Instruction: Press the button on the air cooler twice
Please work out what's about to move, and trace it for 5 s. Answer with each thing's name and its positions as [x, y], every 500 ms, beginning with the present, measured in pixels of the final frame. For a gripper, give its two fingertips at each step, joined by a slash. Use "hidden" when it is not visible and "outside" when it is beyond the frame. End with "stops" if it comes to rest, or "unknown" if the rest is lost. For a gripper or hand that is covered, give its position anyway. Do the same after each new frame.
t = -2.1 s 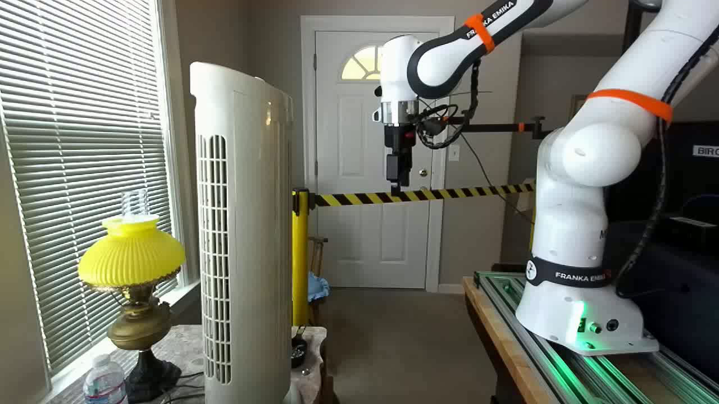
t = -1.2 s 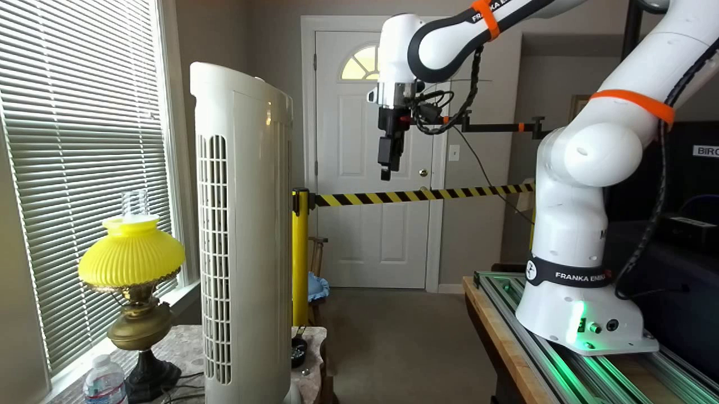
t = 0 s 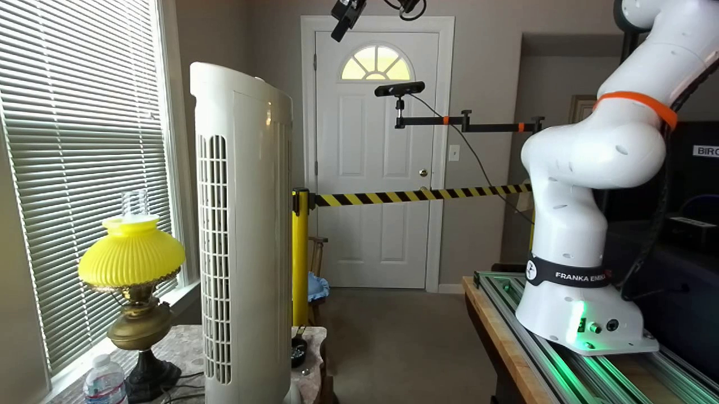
gripper: [334, 40]/[335, 21] [330, 37]/[334, 18] [323, 39]/[325, 27] [316, 42]/[316, 41] [302, 45]/[302, 45] [295, 57]/[295, 57] [290, 70]/[290, 70] [289, 76]/[289, 76] [286, 80]/[286, 80] [284, 86]/[284, 86] [280, 85]/[280, 85]

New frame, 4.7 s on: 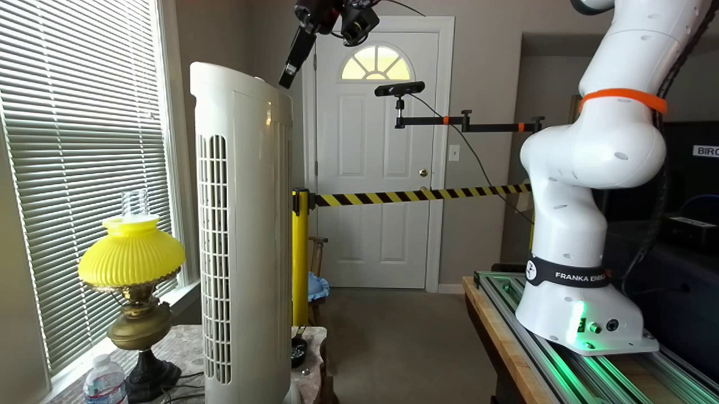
gripper: [283, 88]/[283, 88] [279, 84]/[279, 83] [277, 86]/[277, 86] [273, 89]/[273, 89] [272, 91]/[272, 91] [273, 92]/[273, 92] [278, 87]/[278, 87] [298, 66]/[298, 66] [319, 59]/[320, 59] [321, 49]/[325, 44] [308, 33]/[311, 23]

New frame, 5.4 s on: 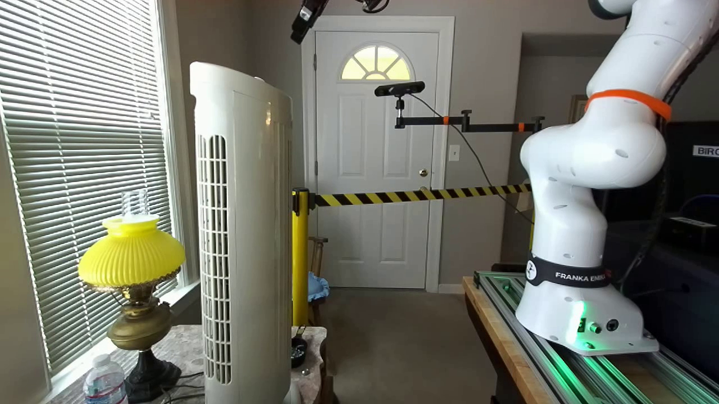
gripper: [294, 42]/[296, 34] [282, 50]/[282, 49] [279, 64]/[279, 64] [277, 75]/[277, 75] [277, 81]/[277, 81] [277, 84]/[277, 84] [275, 85]/[275, 85] [271, 85]/[271, 85] [270, 86]/[270, 86] stops

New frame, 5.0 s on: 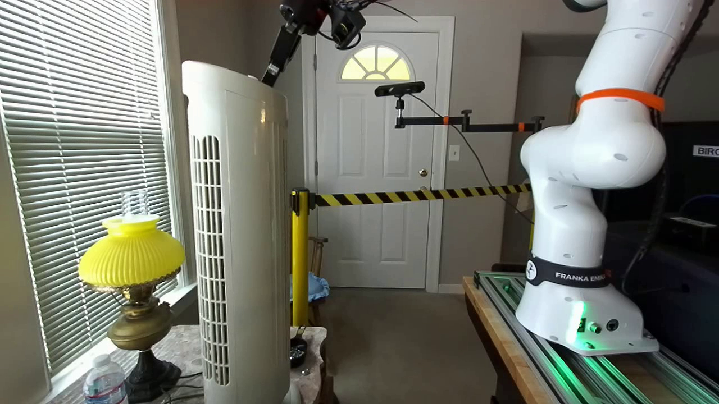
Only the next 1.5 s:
gripper: [266, 88]/[266, 88] [276, 57]/[276, 57] [314, 36]/[317, 32] [342, 35]/[350, 22]

